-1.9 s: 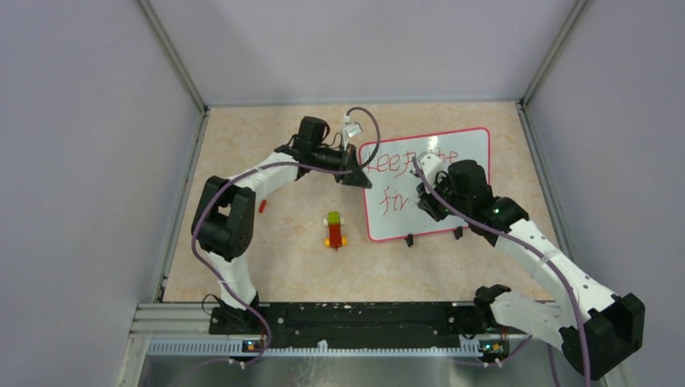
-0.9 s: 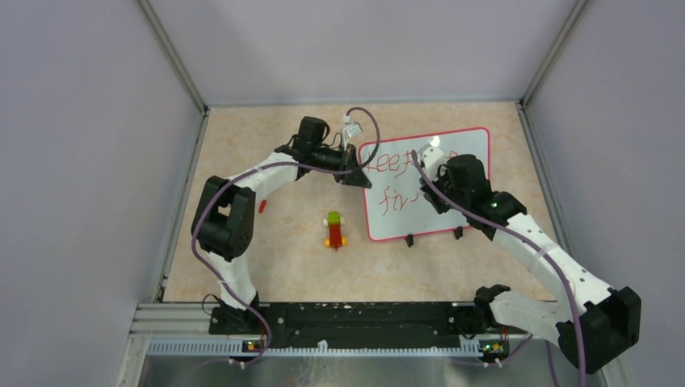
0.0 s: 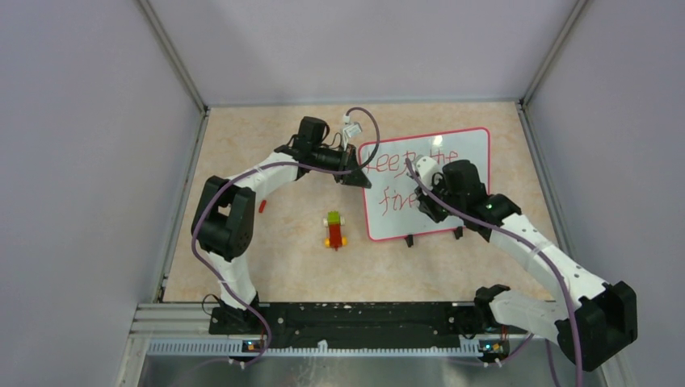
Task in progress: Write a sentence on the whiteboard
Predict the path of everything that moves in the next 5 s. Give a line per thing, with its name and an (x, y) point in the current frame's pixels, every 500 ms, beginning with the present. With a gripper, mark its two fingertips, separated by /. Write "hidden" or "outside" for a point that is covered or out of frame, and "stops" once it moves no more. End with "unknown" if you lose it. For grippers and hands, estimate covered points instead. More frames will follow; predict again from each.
white marker with red tip: hidden hidden hidden hidden (441, 193) (440, 194) (443, 192) (446, 189) (446, 191) (449, 188) (452, 181)
robot's right gripper: (422, 206)/(423, 205) (428, 208)/(428, 207) (438, 200)/(439, 200) (443, 195)/(444, 194) (438, 191)/(438, 191) (435, 198)/(436, 197) (443, 198)/(444, 197) (444, 191)/(445, 191) (441, 198)/(442, 198) (446, 196)/(447, 195) (449, 183)/(450, 183)

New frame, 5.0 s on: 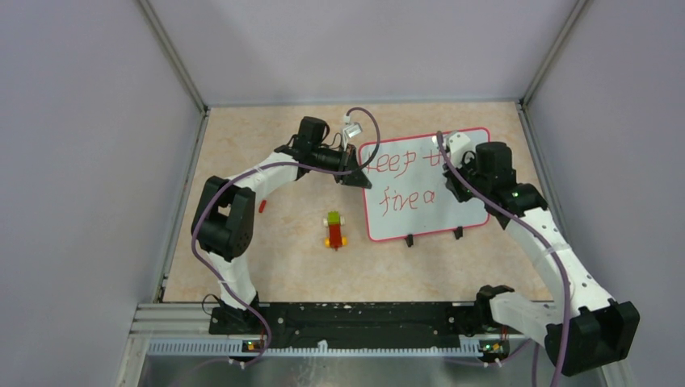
robot's right gripper: (449, 183)/(450, 182) (447, 193)/(448, 192) (450, 200)/(451, 200) (450, 189)/(451, 189) (455, 187)/(456, 187) (454, 190)/(454, 189) (454, 200)/(455, 200) (455, 184)/(456, 184) (454, 182)/(455, 182) (458, 185)/(459, 185) (457, 189)/(458, 188)

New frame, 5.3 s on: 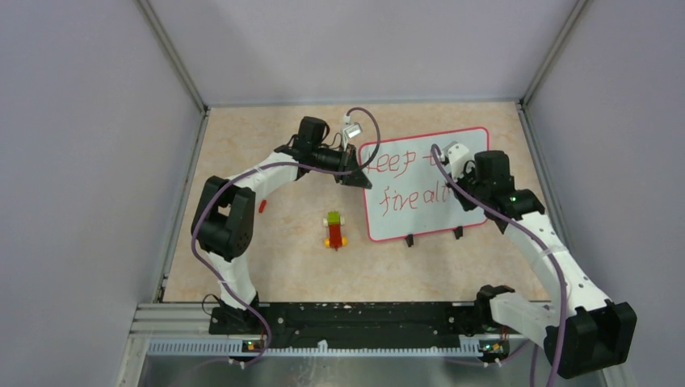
white marker with red tip: (456, 189) (457, 192) (461, 188) (463, 189) (463, 188) (468, 186) (469, 183) (466, 184) (466, 187) stops
robot's right gripper: (458, 193)/(459, 192) (459, 200)/(460, 199) (464, 189)/(465, 188) (465, 192)/(466, 192) (465, 194)/(466, 193) (476, 191)/(477, 190) (472, 186)/(473, 185) (467, 189)/(468, 188) (465, 196)/(465, 195) (471, 197)/(471, 197) (473, 196)/(474, 196)

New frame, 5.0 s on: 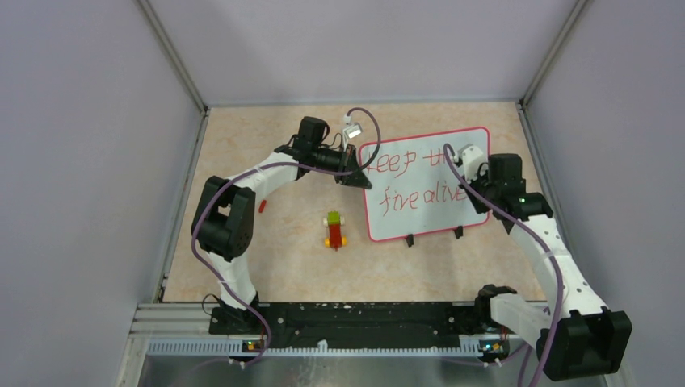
white marker with red tip: (469, 190) (470, 191) (471, 191) (470, 181) (454, 176) (447, 175) (446, 177) (447, 179) (446, 179) (432, 156) (391, 157)
red marker cap: (262, 206) (262, 206) (262, 206) (262, 206) (262, 206) (262, 206) (262, 206) (262, 206) (272, 198) (285, 129) (294, 127)
robot's left gripper: (371, 185)/(371, 185) (371, 185)/(371, 185) (371, 185)/(371, 186) (369, 181)/(372, 187) (308, 129)/(322, 139) (249, 178)/(264, 182) (257, 200)/(269, 205) (259, 203)/(267, 207) (272, 198)/(272, 198) (288, 115)/(288, 115) (297, 122)/(297, 122)
robot's right gripper: (473, 196)/(474, 196) (478, 195)/(479, 194) (479, 196)/(480, 196) (464, 179)/(465, 178) (445, 172)/(446, 172) (435, 171)/(436, 170) (435, 173)/(436, 173) (437, 177)/(438, 176) (436, 176)/(437, 175) (420, 153)/(420, 152) (379, 136)/(379, 135)

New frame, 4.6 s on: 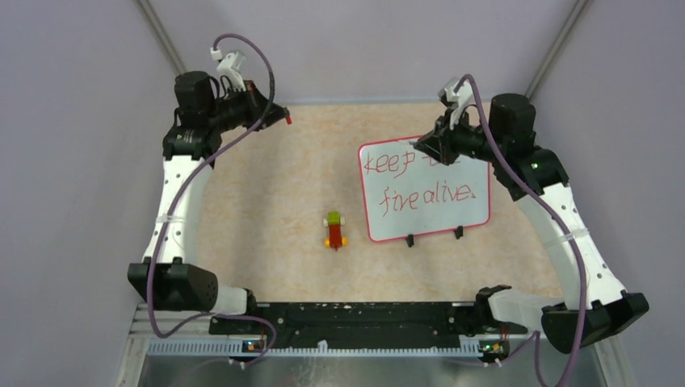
white marker with red tip: (428, 149) (378, 160) (342, 170) (338, 176) (333, 179) (333, 178) (334, 177) (335, 176) (339, 174) (341, 169) (336, 162)
red marker cap: (288, 118) (296, 131) (303, 144) (308, 151) (311, 151) (313, 153) (317, 155) (323, 156) (330, 153) (334, 151) (328, 140)
robot's left gripper: (288, 110)/(288, 110) (299, 130)/(299, 130) (298, 140)/(298, 140) (305, 145)/(305, 145) (309, 146)/(309, 146) (310, 147)/(310, 147) (315, 150)/(315, 150) (321, 153)/(321, 153) (329, 151)/(329, 151) (336, 149)/(336, 149) (333, 143)/(333, 143)
robot's right gripper: (415, 143)/(416, 142) (363, 146)/(363, 144) (346, 173)/(347, 172) (338, 179)/(339, 179) (335, 182)/(335, 181) (336, 181)/(336, 181) (337, 181)/(337, 180) (334, 174)/(334, 174) (337, 171)/(337, 171) (342, 167)/(342, 166) (341, 162)/(341, 161)

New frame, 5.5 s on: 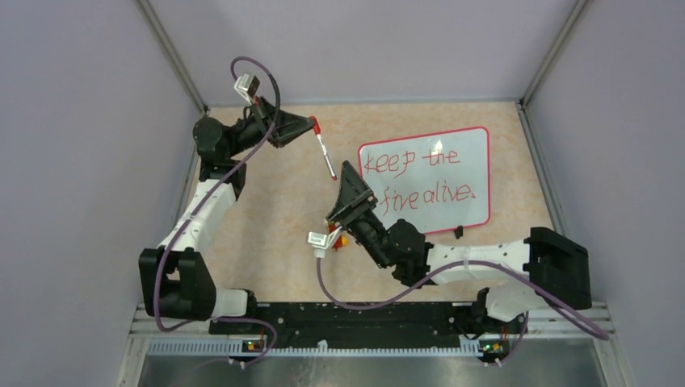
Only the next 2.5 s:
white marker with red tip: (325, 154) (302, 143) (273, 186) (267, 223) stops
red marker cap: (316, 125) (296, 118) (280, 166) (274, 204) stops
robot's left gripper: (313, 121)/(313, 121) (292, 91)/(292, 91) (282, 162)/(282, 162) (277, 201)/(277, 201) (272, 202)/(279, 204) (259, 169)/(282, 174)
robot's right gripper: (348, 168)/(345, 163) (375, 138)/(384, 119) (421, 149)/(443, 129) (453, 164)/(477, 153) (462, 177)/(485, 171) (477, 168)/(499, 166)

